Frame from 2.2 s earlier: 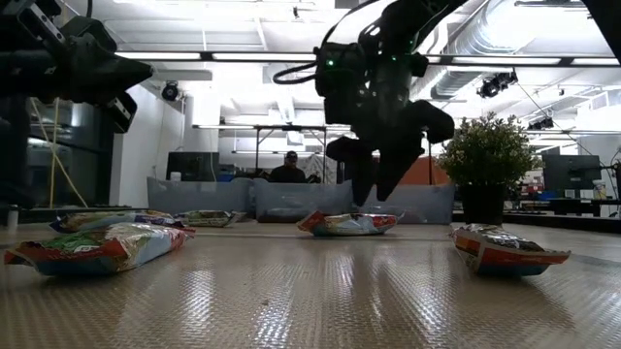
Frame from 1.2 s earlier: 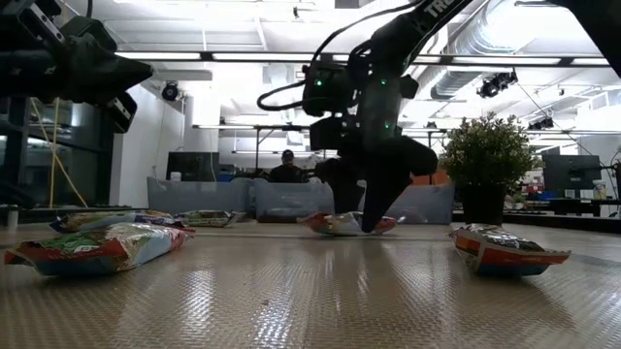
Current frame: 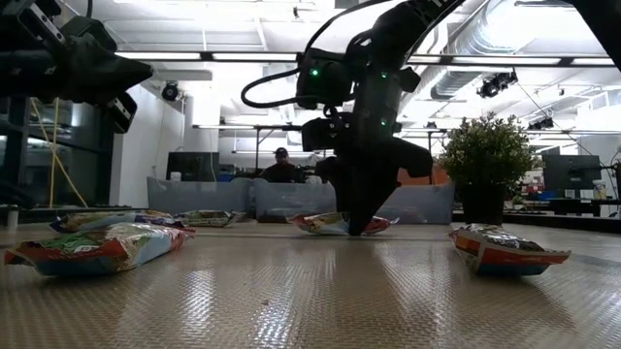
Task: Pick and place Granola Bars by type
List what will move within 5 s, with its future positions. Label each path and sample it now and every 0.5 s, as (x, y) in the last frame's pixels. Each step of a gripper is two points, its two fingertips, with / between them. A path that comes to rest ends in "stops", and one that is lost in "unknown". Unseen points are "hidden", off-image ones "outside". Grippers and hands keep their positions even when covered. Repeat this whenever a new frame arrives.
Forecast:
red and light blue granola bar: (343, 224) (337, 216) (331, 208) (304, 174) (262, 70) hidden hidden hidden hidden hidden (421, 194)
robot's right gripper: (366, 259)/(354, 257) (361, 259)/(356, 258) (344, 230)/(341, 229) (323, 200)/(321, 201) (243, 73)/(242, 75) outside outside outside (344, 60)/(345, 59) (385, 148)/(385, 148) (422, 202)/(422, 201)

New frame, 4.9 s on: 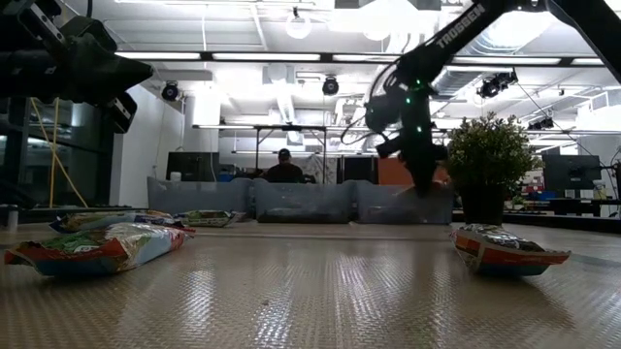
red and light blue granola bar: (423, 192) (413, 201) (404, 210) stops
robot's right gripper: (423, 197)/(422, 197) (405, 203)/(405, 203) (404, 201)/(401, 199) (352, 143)/(354, 144) (310, 40)/(307, 54) outside outside outside outside (441, 90)/(504, 95) (437, 168)/(517, 154)

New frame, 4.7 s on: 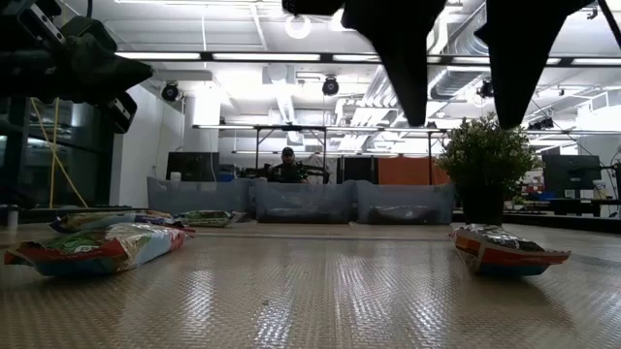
red and light blue granola bar: (505, 250) (505, 250) (505, 251) (506, 251) (506, 251) (506, 250) (507, 249) (478, 246) (362, 190) (202, 102) hidden
robot's right gripper: (429, 130)/(505, 127) (415, 212)/(498, 201) (452, 192)/(531, 184) (451, 248)/(540, 249) (419, 243)/(498, 247) (436, 271)/(516, 276) (468, 278)/(506, 279) (452, 255)/(474, 256) (363, 227)/(378, 232) (197, 114)/(210, 129) outside

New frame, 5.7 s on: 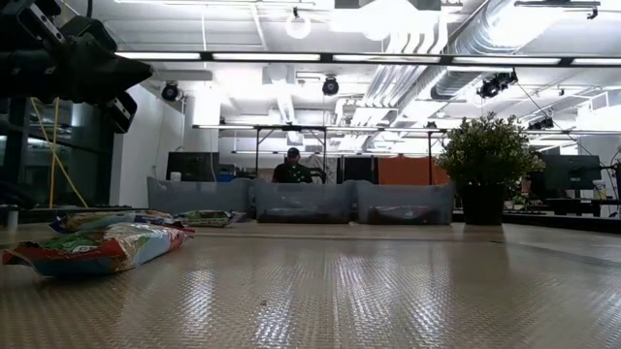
red and light blue granola bar: hidden hidden (375, 50) (386, 103) (398, 156) (403, 177) (398, 182) (392, 181) (394, 197) (396, 208) (396, 208)
robot's right gripper: outside outside (363, 37)/(366, 35) (389, 121)/(391, 119) (391, 163)/(391, 162) (394, 181)/(394, 180) (398, 188)/(397, 188) (386, 185)/(384, 184) (390, 186)/(387, 184) (390, 186)/(387, 182) (370, 166)/(371, 164)

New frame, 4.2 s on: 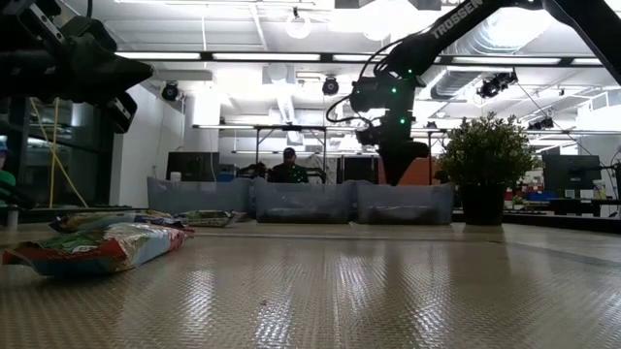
robot's right gripper: (394, 187)/(390, 184) (382, 180)/(381, 176) (361, 153)/(363, 152) (347, 112)/(353, 117) (306, 32)/(315, 55) outside outside outside outside outside/(72, 14) outside/(55, 3)

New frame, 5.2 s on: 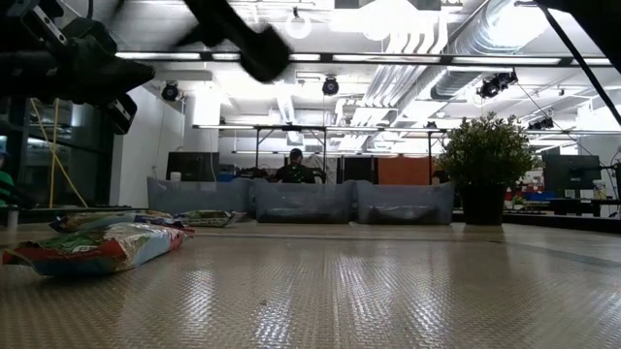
red, blue and green granola bar: (101, 248) (101, 248) (100, 248) (99, 248) (97, 248) (93, 249) (88, 249) (81, 249) (80, 247) (76, 247) (47, 203)
robot's right gripper: (92, 40)/(121, 66) (147, 93)/(181, 116) (110, 110)/(184, 151) (74, 176)/(165, 218) (88, 210)/(176, 244) (67, 235)/(157, 269) (69, 269)/(157, 298) (98, 286)/(147, 301) (99, 284)/(127, 293) (94, 253)/(119, 263) (50, 195)/(74, 207)

